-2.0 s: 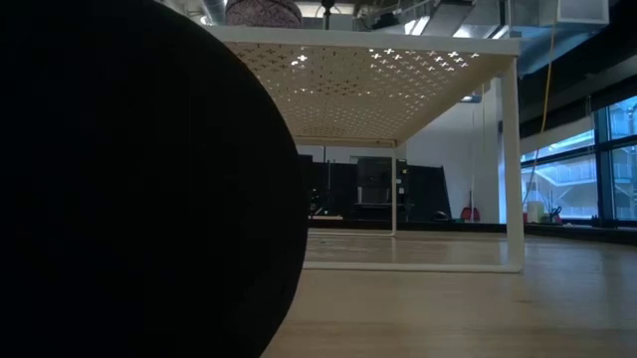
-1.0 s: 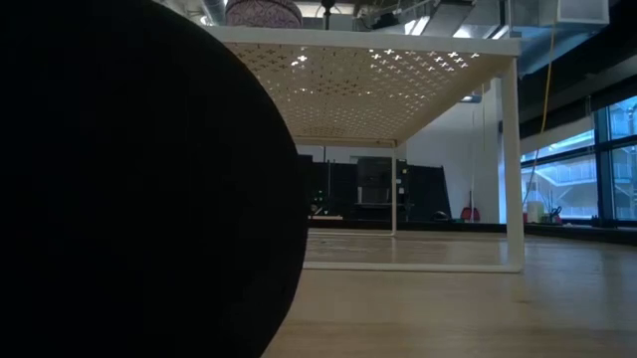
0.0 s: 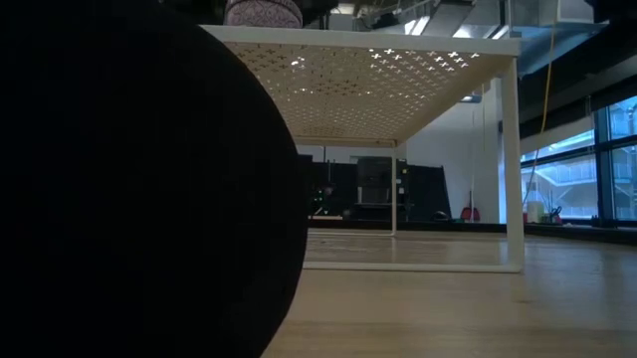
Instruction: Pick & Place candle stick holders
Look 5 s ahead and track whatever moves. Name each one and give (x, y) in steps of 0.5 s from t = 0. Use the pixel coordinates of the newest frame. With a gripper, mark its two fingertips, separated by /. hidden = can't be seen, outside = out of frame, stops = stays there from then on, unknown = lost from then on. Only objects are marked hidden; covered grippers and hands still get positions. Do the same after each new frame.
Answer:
left gripper: (254, 22)/(315, 18) (270, 28)/(333, 24) (270, 39)/(332, 36) (266, 50)/(326, 49) (264, 57)/(323, 57) (264, 60)/(323, 60) (264, 60)/(323, 60) (269, 61)/(321, 61) (274, 62)/(318, 62) stops
right gripper: outside (474, 18)/(582, 42) (467, 22)/(575, 44) (459, 26)/(567, 47) (455, 26)/(563, 47) (455, 23)/(562, 46) (450, 24)/(557, 50) stops

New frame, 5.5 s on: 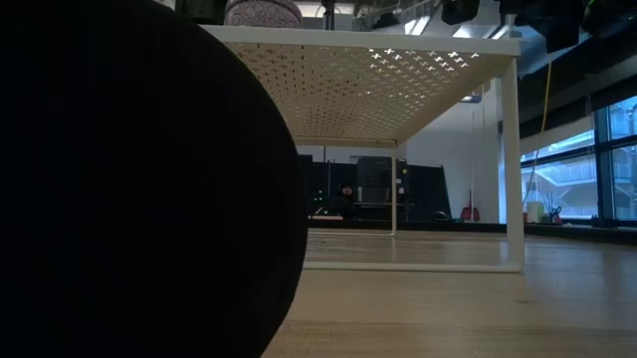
left gripper: (279, 62)/(314, 62) (279, 62)/(314, 62) (279, 62)/(314, 62) (279, 62)/(314, 62) (279, 62)/(314, 62) (279, 62)/(314, 62) (279, 62)/(314, 62) (276, 62)/(311, 62) (265, 62)/(300, 62) (256, 62)/(291, 62) (254, 62)/(289, 62)
right gripper: (451, 23)/(557, 50) (451, 21)/(557, 49) (451, 19)/(557, 48) (451, 19)/(557, 48) (451, 19)/(557, 48) (450, 21)/(557, 48) (447, 32)/(554, 52) (436, 36)/(550, 57) (426, 38)/(524, 57) (414, 47)/(481, 55) (400, 52)/(450, 55)

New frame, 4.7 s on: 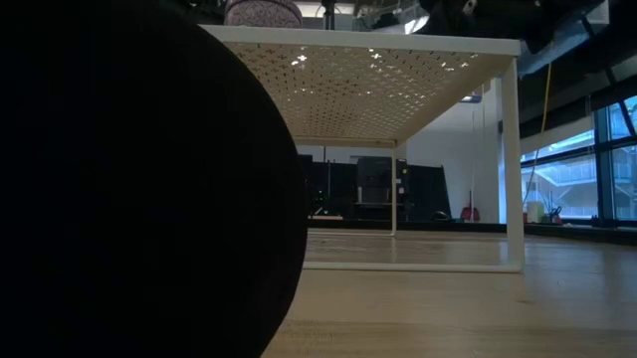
left gripper: (254, 62)/(289, 62) (254, 62)/(289, 62) (258, 63)/(293, 63) (261, 64)/(296, 64) (261, 64)/(296, 64) (261, 64)/(296, 64) (261, 64)/(296, 64) (254, 60)/(289, 60) (244, 55)/(279, 55) (223, 46)/(258, 46) (185, 40)/(220, 40)
right gripper: (408, 52)/(463, 55) (395, 52)/(442, 55) (390, 52)/(430, 55) (389, 53)/(425, 56) (387, 55)/(420, 58) (384, 55)/(415, 58) (381, 55)/(411, 58) (383, 55)/(413, 58) (386, 45)/(418, 50) (413, 39)/(445, 46) (416, 30)/(454, 33)

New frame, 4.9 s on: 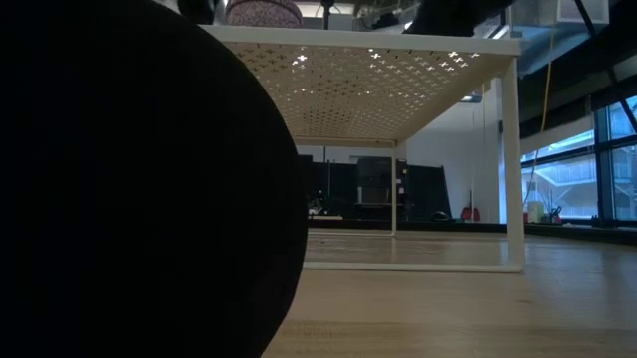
left gripper: (189, 40)/(224, 40) (169, 40)/(204, 40) (187, 43)/(222, 43) (194, 45)/(229, 45) (198, 47)/(233, 47) (199, 49)/(234, 49) (202, 53)/(237, 53) (207, 56)/(242, 56) stops
right gripper: (410, 34)/(453, 38) (442, 16)/(460, 14) outside outside outside outside outside outside outside outside outside

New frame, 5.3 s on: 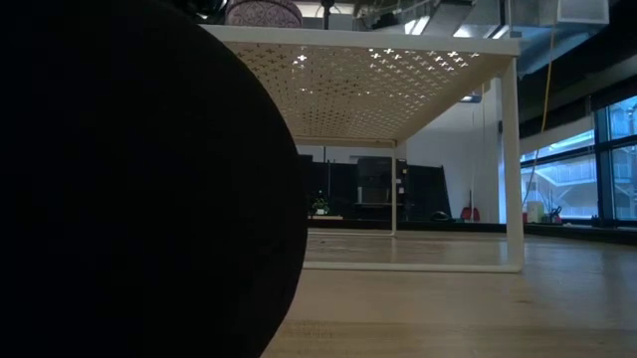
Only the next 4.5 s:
left gripper: (209, 58)/(244, 58) (203, 58)/(249, 58) (199, 57)/(254, 57) (195, 51)/(250, 51) (179, 35)/(234, 35) outside outside outside outside outside

